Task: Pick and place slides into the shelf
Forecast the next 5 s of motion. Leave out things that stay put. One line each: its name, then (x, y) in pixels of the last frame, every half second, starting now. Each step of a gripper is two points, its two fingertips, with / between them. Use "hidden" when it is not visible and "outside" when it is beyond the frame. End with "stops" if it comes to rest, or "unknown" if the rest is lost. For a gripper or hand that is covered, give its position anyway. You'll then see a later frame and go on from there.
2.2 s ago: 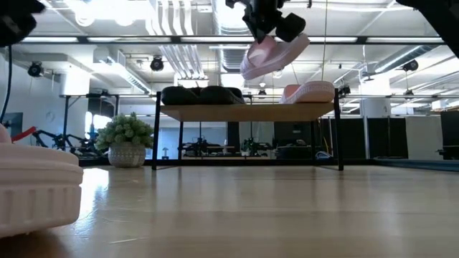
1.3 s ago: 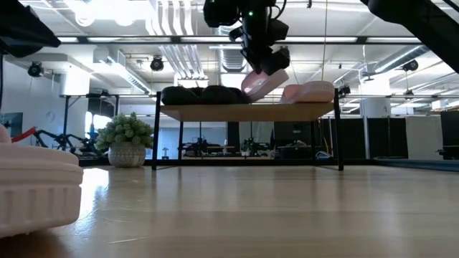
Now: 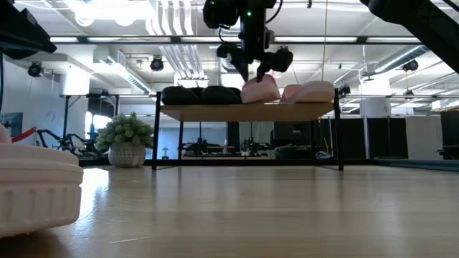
robot's left gripper: (50, 42)/(44, 36) (50, 42)/(44, 36) (50, 42)/(44, 35) (46, 43)/(40, 36) (46, 41)/(40, 34) (45, 22)/(41, 11) (59, 21)/(56, 12) (61, 25)/(58, 15) stops
robot's right gripper: (248, 81)/(258, 84) (245, 86)/(257, 86) (250, 93)/(262, 93) (251, 88)/(263, 87) (249, 53)/(261, 55) (275, 60)/(275, 60) (278, 83)/(278, 83) (274, 96)/(275, 96) (280, 88)/(280, 88) (268, 79)/(269, 79) (267, 94)/(267, 94)

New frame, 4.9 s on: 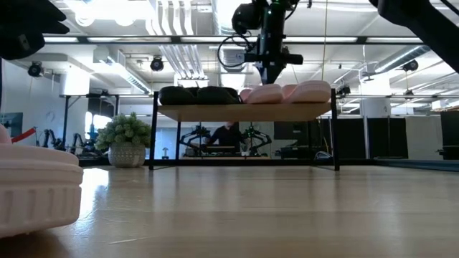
pink slide sandal: (262, 95) (275, 95) (271, 95) (272, 94) (272, 94) (272, 94) (266, 91) (259, 90) stops
wooden shelf with black frame: (245, 125) (257, 125) (255, 125) (255, 125) (255, 125) (255, 125) (250, 124) (241, 123) stops
pink slide sandal: (306, 93) (319, 93) (316, 93) (316, 93) (316, 93) (316, 93) (311, 92) (306, 90) stops
black slide sandal: (179, 96) (193, 96) (191, 96) (191, 96) (191, 96) (191, 96) (184, 95) (174, 92) stops
black slide sandal: (218, 95) (232, 96) (229, 96) (229, 96) (229, 96) (229, 96) (222, 95) (214, 93) stops
robot's left gripper: (63, 25)/(61, 16) (63, 25)/(61, 16) (63, 25)/(61, 16) (63, 25)/(61, 16) (63, 20)/(61, 11) (64, 17)/(61, 7) stops
robot's right gripper: (267, 93)/(267, 93) (280, 94)/(280, 94) (260, 94)/(260, 94) (267, 72)/(267, 72) (281, 89)/(281, 89) (282, 104)/(282, 104) (276, 105)/(276, 105) (270, 97)/(270, 97) (280, 96)/(280, 96) (283, 96)/(283, 96) (272, 106)/(273, 106)

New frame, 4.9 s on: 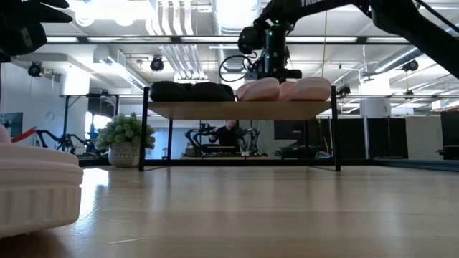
pink slide sandal: (258, 90) (263, 91) (264, 91) (265, 91) (262, 87) (263, 87) (261, 85) (259, 82) (257, 79) (257, 78) (270, 71)
wooden shelf with black frame: (240, 123) (242, 123) (246, 122) (249, 122) (247, 120) (247, 120) (246, 118) (245, 116) (245, 115) (245, 115) (260, 111)
pink slide sandal: (305, 90) (307, 89) (309, 89) (311, 89) (311, 84) (311, 84) (313, 80) (314, 76) (313, 73) (313, 72) (333, 62)
black slide sandal: (172, 92) (176, 92) (179, 92) (181, 92) (173, 89) (173, 89) (168, 88) (162, 86) (159, 85) (158, 85) (166, 82)
black slide sandal: (213, 92) (216, 92) (219, 92) (222, 92) (214, 88) (214, 88) (209, 86) (204, 84) (202, 83) (201, 82) (211, 77)
robot's right gripper: (273, 105)/(273, 105) (281, 110)/(281, 110) (291, 103)/(291, 102) (274, 93)/(274, 93) (268, 97)/(269, 97) (275, 94)/(275, 94) (272, 112)/(272, 112) (271, 104)/(272, 104) (273, 100)/(273, 100) (276, 79)/(276, 79) (287, 96)/(287, 96)

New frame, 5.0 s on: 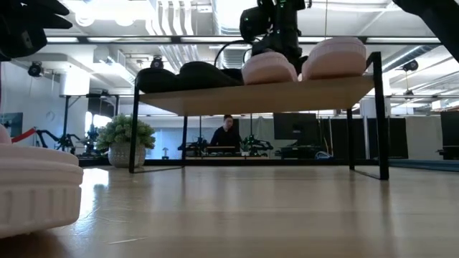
pink slide sandal: (270, 71) (269, 71) (269, 71) (268, 71) (270, 71) (269, 71) (268, 71) (262, 71) (255, 71) (251, 71) (251, 71)
wooden shelf with black frame: (260, 111) (260, 111) (260, 111) (259, 111) (260, 111) (260, 111) (259, 111) (251, 111) (243, 111) (240, 111) (240, 110)
pink slide sandal: (333, 62) (332, 62) (332, 62) (331, 62) (333, 62) (332, 62) (331, 62) (322, 62) (313, 62) (308, 62) (307, 61)
black slide sandal: (166, 82) (165, 82) (165, 82) (164, 82) (165, 82) (165, 82) (164, 82) (157, 81) (149, 81) (146, 81) (145, 81)
black slide sandal: (211, 77) (210, 77) (210, 77) (210, 77) (210, 77) (210, 77) (209, 77) (203, 77) (196, 77) (192, 77) (191, 76)
robot's right gripper: (287, 96)/(287, 96) (272, 77)/(272, 77) (278, 41)/(279, 41) (309, 79)/(309, 79) (315, 78)/(315, 78) (307, 64)/(307, 64) (299, 84)/(299, 84) (283, 91)/(283, 91) (281, 68)/(281, 68) (277, 87)/(278, 87) (283, 75)/(283, 75)

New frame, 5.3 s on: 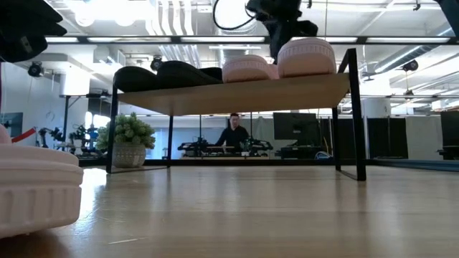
pink slide sandal: (250, 71) (250, 71) (250, 71) (253, 76) (261, 82) stops
pink slide sandal: (306, 60) (306, 60) (306, 60) (306, 69) (309, 78) stops
black slide sandal: (144, 80) (144, 80) (144, 80) (147, 81) (158, 82) (162, 82) stops
black slide sandal: (190, 75) (190, 75) (190, 75) (195, 78) (206, 82) stops
robot's left gripper: (61, 26)/(57, 17) (61, 27)/(57, 18) (52, 28)/(48, 19) (49, 29)/(44, 20) (49, 29)/(44, 20) (20, 24)/(12, 13) outside outside outside outside outside
robot's right gripper: (273, 58)/(273, 58) (268, 3)/(268, 3) (366, 20)/(367, 20) (350, 74)/(350, 74) (340, 76)/(340, 76) (326, 21)/(326, 21) outside outside (346, 15)/(347, 16) (361, 36)/(361, 36) (350, 43)/(350, 44)

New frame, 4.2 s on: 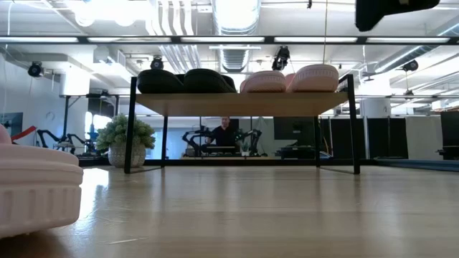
pink slide sandal: hidden hidden hidden (40, 80) (121, 107) (180, 147) (187, 160) stops
pink slide sandal: (29, 183) (28, 184) (27, 184) (27, 184) (27, 184) (27, 184) (27, 184) (27, 184) (27, 184) (27, 195) (144, 181)
robot's left gripper: outside outside outside (54, 44)/(54, 44) (162, 82)/(162, 82) (189, 123)/(189, 127) (171, 94)/(168, 93) (35, 17)/outside outside outside (82, 94)/(82, 92)
robot's right gripper: (362, 29)/(362, 30) (354, 40)/(355, 41) (350, 43)/(351, 44) (324, 31)/(324, 32) (328, 16)/(328, 16) (336, 20)/(336, 20) (340, 19)/(340, 20) (336, 9)/(336, 9) outside (304, 1)/(304, 1) (326, 14)/(326, 15)

